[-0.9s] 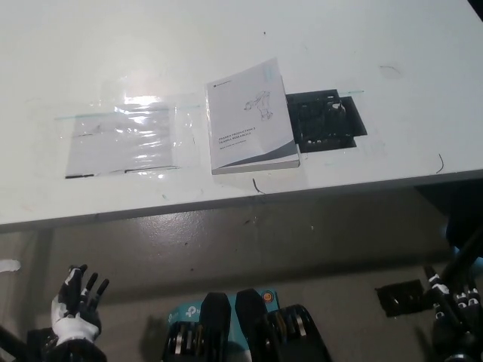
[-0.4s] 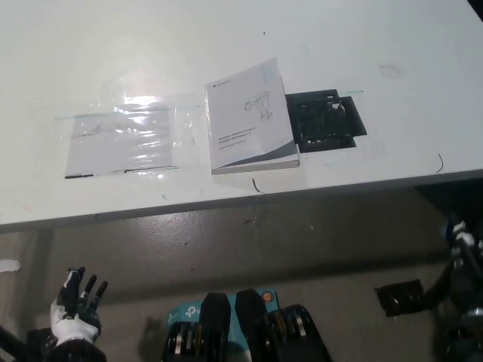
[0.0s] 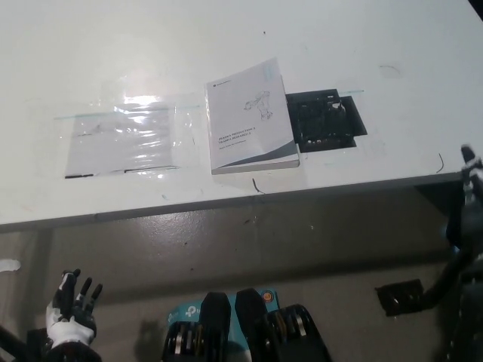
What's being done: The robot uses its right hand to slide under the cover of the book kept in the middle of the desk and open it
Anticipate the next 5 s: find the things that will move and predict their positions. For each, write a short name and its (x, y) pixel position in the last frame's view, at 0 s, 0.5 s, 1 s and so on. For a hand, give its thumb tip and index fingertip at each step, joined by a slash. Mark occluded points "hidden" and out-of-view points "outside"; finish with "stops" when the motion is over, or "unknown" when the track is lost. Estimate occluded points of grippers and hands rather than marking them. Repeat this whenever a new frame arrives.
white paperback manual: (251, 121) (251, 121) (251, 121) (251, 121) (251, 121) (249, 120) (239, 119) (238, 116) (237, 114) (219, 114) (204, 115)
left robot hand: (71, 275)/(78, 271) (70, 280)/(77, 276) (70, 282)/(78, 278) (68, 283)/(77, 279) (66, 284)/(74, 280) (65, 284)/(73, 281) (65, 287)/(73, 283) (61, 294)/(69, 290) (59, 300)/(66, 297) (59, 298)/(65, 294) (60, 292)/(66, 289)
right robot hand: (466, 148)/(481, 162) (409, 87)/(450, 84) (349, 105)/(389, 104) (315, 115)/(359, 115) (284, 112)/(335, 111) (270, 114)/(321, 110) (249, 120)/(300, 111) (206, 110)/(256, 85) (184, 84)/(233, 46) (165, 119)/(211, 80) (150, 154)/(192, 112)

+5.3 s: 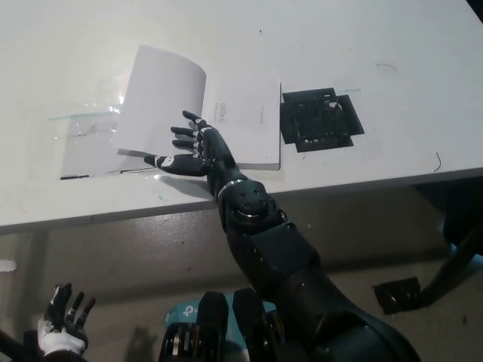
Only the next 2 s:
white paperback manual: (202, 115) (209, 114) (238, 115) (241, 118) (241, 118)
left robot hand: (62, 288)/(69, 285) (60, 290)/(68, 287) (57, 301)/(65, 297) (57, 303)/(65, 300) (57, 304)/(65, 301)
right robot hand: (146, 159)/(184, 113) (154, 146)/(193, 95) (189, 67)/(238, 20) (274, 68)/(322, 33) (377, 133)/(418, 108)

